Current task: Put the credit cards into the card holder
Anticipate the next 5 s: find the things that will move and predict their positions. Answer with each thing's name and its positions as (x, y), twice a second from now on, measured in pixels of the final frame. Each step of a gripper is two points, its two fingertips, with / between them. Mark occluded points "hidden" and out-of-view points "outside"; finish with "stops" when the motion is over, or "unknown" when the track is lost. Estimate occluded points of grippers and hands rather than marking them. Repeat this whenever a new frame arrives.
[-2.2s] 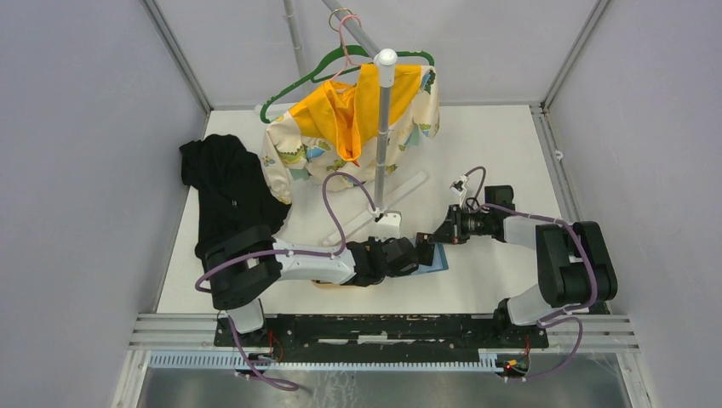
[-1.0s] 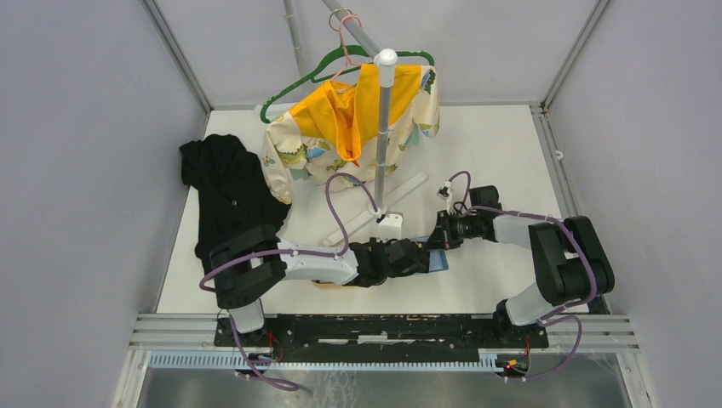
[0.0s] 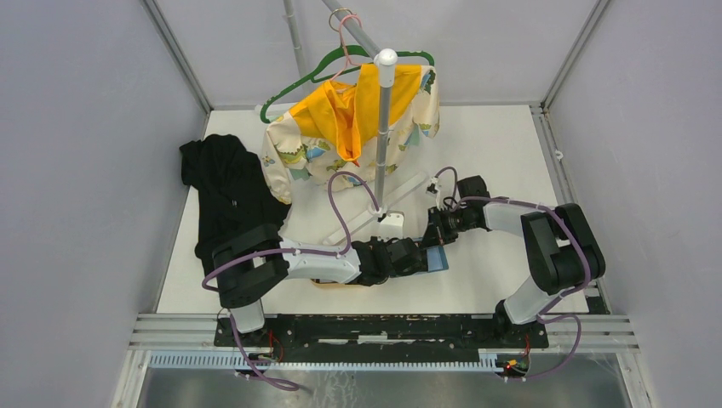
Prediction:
robot's left gripper: (393, 259)/(393, 259) (393, 259)/(393, 259) (393, 259)/(393, 259) (393, 259)/(393, 259) (393, 258)/(393, 258) (393, 258)/(393, 258) (393, 258)/(393, 258) (397, 258)/(400, 259) (431, 258)/(431, 258) (428, 254)/(428, 254) (421, 252)/(425, 253)

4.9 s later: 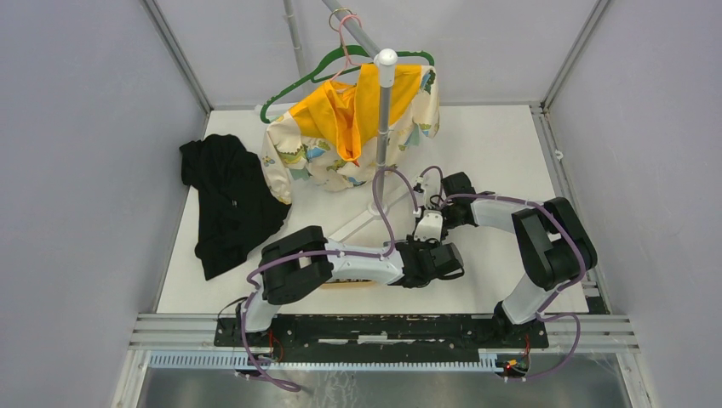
robot's left gripper: (421, 252)/(425, 253) (414, 252)/(419, 253) (404, 248)/(411, 248) (395, 248)/(408, 251) (363, 255)/(384, 263) (340, 254)/(363, 261) (328, 251)/(354, 256) (304, 247)/(332, 246) (303, 255)/(317, 253) (308, 266)/(312, 265) (315, 271)/(315, 271)
robot's right gripper: (411, 247)/(413, 247) (410, 247)/(414, 245) (418, 241)/(423, 238) (423, 225)/(427, 217) (419, 271)/(412, 250) (413, 283)/(412, 282) (423, 258)/(423, 258) (391, 257)/(389, 249) (364, 265)/(364, 258) (359, 262)/(365, 253) (363, 262)/(372, 254)

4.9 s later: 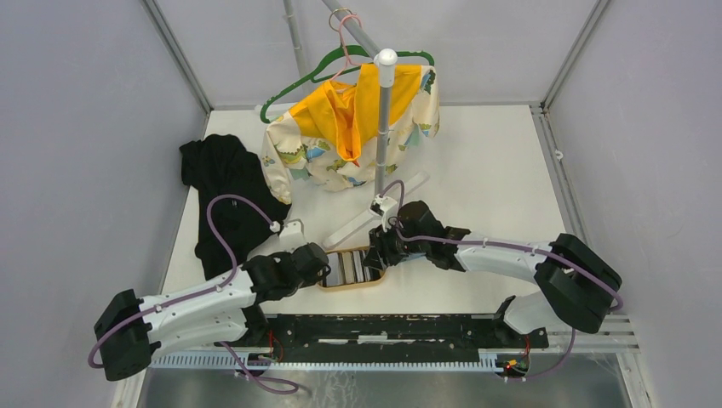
robot's left gripper: (314, 270)/(314, 270) (321, 276)/(321, 276) stops
robot's right gripper: (363, 262)/(371, 254) (368, 260)/(380, 253) (365, 260)/(380, 254) (364, 262)/(379, 256) (367, 262)/(382, 257) (362, 272)/(374, 268) (359, 274)/(370, 270) (359, 272)/(367, 269) (366, 260)/(371, 258) (370, 255)/(382, 248) (366, 263)/(381, 250)

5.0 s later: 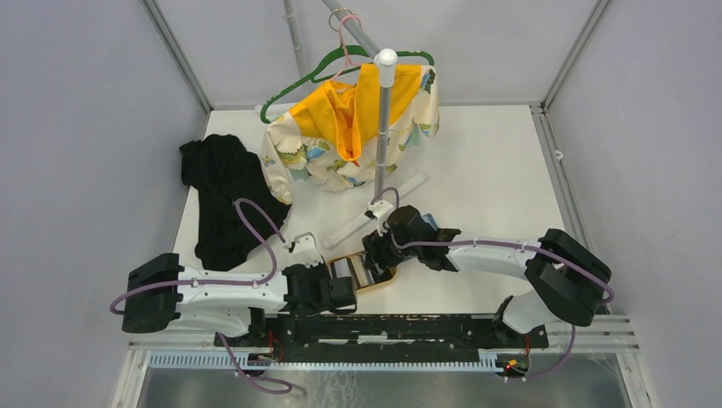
oval wooden tray of cards: (361, 272) (361, 272) (360, 271) (349, 271) (339, 272) stops
black credit card: (381, 266) (381, 266) (382, 263) (386, 253) (389, 243) (394, 241) (398, 239) (399, 240) (399, 241) (396, 241) (392, 241)
robot's left gripper: (325, 278)/(325, 278) (325, 278)/(325, 278) (324, 278)/(324, 278) (317, 278)/(317, 278) (300, 280)/(302, 279) (298, 278)/(314, 271) (347, 254)/(372, 264) (369, 237)/(387, 248) (391, 236)/(398, 243) (391, 234)/(391, 234) (384, 235)/(384, 235)
robot's right gripper: (366, 263)/(381, 250) (366, 264)/(379, 251) (376, 254)/(380, 251) (377, 247)/(377, 247) (388, 233)/(388, 233) (397, 230)/(397, 230) (400, 228)/(400, 228) (400, 228)/(400, 228) (399, 230)/(399, 230) (397, 238)/(398, 221) (393, 248)/(391, 238)

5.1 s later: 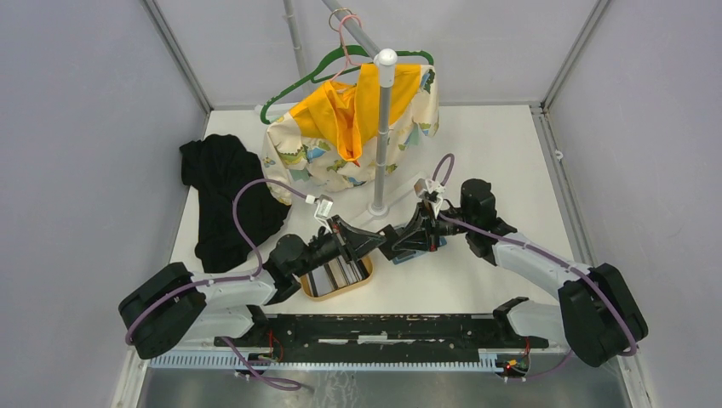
blue card holder: (414, 241) (414, 241) (414, 241) (414, 241) (414, 241) (413, 243) (411, 252) (411, 254) (411, 254) (411, 254) (416, 256)
black credit card: (390, 241) (390, 245) (390, 247) (382, 243) (379, 246) (388, 245) (400, 244) (401, 245) (398, 249) (398, 249) (403, 253)
robot's left gripper: (386, 237)/(386, 237) (383, 243)/(385, 246) (386, 247)/(386, 247) (378, 240)/(378, 240) (374, 245)/(374, 245) (384, 240)/(384, 240) (398, 242)/(398, 242) (400, 235)/(400, 235) (393, 246)/(393, 246) (394, 246)/(394, 246) (400, 245)/(400, 245)
robot's right gripper: (392, 246)/(391, 245) (392, 249)/(392, 249) (392, 251)/(392, 251) (403, 229)/(406, 203) (413, 219)/(421, 207) (409, 221)/(417, 212) (419, 242)/(424, 234) (426, 235)/(436, 213) (438, 248)/(449, 239) (436, 241)/(442, 236) (437, 239)/(441, 236)

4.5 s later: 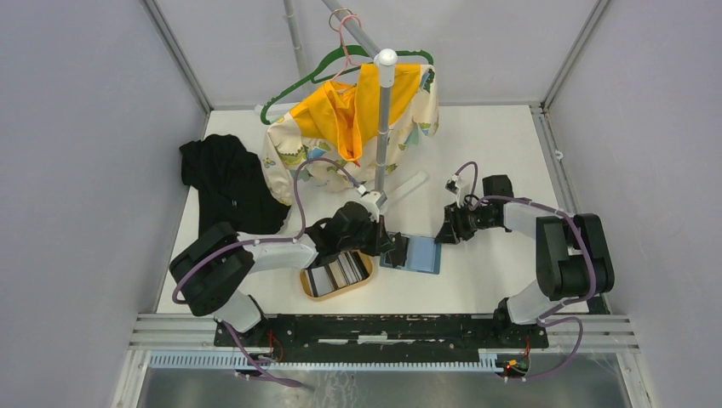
blue card holder: (411, 254) (416, 256) (422, 259) stops
dark credit card: (396, 251) (402, 256) (407, 260) (408, 260) (410, 261) stops
black credit card: (398, 249) (404, 254) (409, 258) (410, 256) (410, 257) (413, 259) (415, 261) (417, 262) (420, 263) stops
robot's left gripper: (395, 246)/(395, 246) (401, 246)/(401, 246) (407, 255)/(407, 255) (407, 252)/(407, 252) (408, 254)/(408, 254) (409, 253)/(409, 253) (412, 257)/(412, 257) (414, 257)/(414, 257) stops

